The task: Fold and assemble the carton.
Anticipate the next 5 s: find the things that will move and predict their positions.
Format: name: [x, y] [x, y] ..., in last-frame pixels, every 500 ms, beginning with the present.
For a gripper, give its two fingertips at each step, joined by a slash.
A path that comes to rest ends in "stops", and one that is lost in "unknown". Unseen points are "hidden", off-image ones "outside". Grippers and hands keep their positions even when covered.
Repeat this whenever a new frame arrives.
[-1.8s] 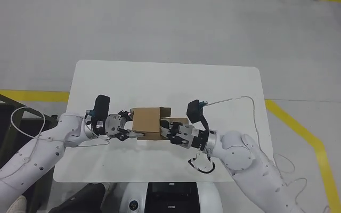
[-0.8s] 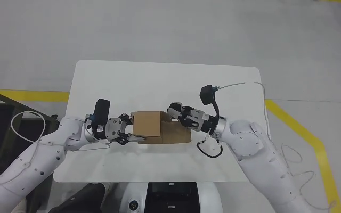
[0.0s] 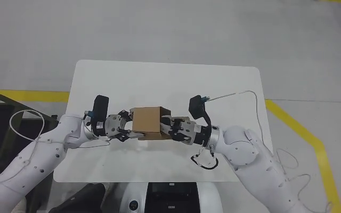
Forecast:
robot's left gripper: [145, 112]/[145, 136] [144, 112]/[144, 136] [144, 113]/[144, 138] [144, 113]/[144, 138] [140, 109]/[141, 133] [142, 110]/[142, 136] [145, 112]/[145, 136] [148, 112]/[149, 136] stops
robot's right gripper: [156, 124]/[156, 124] [174, 111]/[175, 111] [160, 119]/[160, 119] [154, 121]/[154, 121] [187, 116]/[187, 116] [193, 121]/[193, 121] [179, 123]/[179, 123] [173, 126]/[173, 126] [171, 125]/[172, 126] stops

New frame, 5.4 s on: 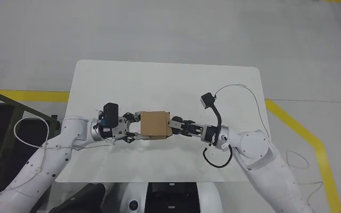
brown cardboard carton: [156, 125] [154, 126] [152, 126] [152, 125] [153, 126] [154, 123] [163, 117] [168, 119] stops
robot's left gripper: [149, 114]/[151, 138] [149, 114]/[150, 139] [149, 114]/[151, 138] [149, 114]/[151, 138] [150, 115]/[152, 139] [148, 112]/[150, 135] [158, 107]/[162, 127] [163, 110]/[166, 128] [159, 105]/[165, 133] [145, 94]/[153, 125] [117, 85]/[131, 112]
robot's right gripper: [169, 123]/[169, 123] [169, 122]/[170, 122] [163, 125]/[164, 126] [170, 122]/[171, 123] [164, 127]/[165, 127] [180, 121]/[181, 119] [191, 136]/[191, 120] [195, 151]/[190, 133] [192, 156]/[186, 137] [189, 145]/[186, 129] [194, 135]/[206, 116]

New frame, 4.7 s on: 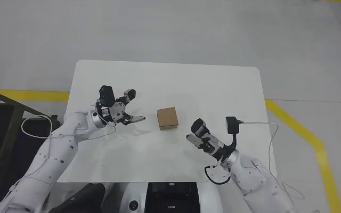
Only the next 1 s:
robot's left gripper: [135, 91]/[145, 120] [104, 80]/[120, 106] [95, 75]/[110, 100]
robot's right gripper: [188, 138]/[192, 122] [200, 133]/[217, 113] [210, 129]/[234, 110]

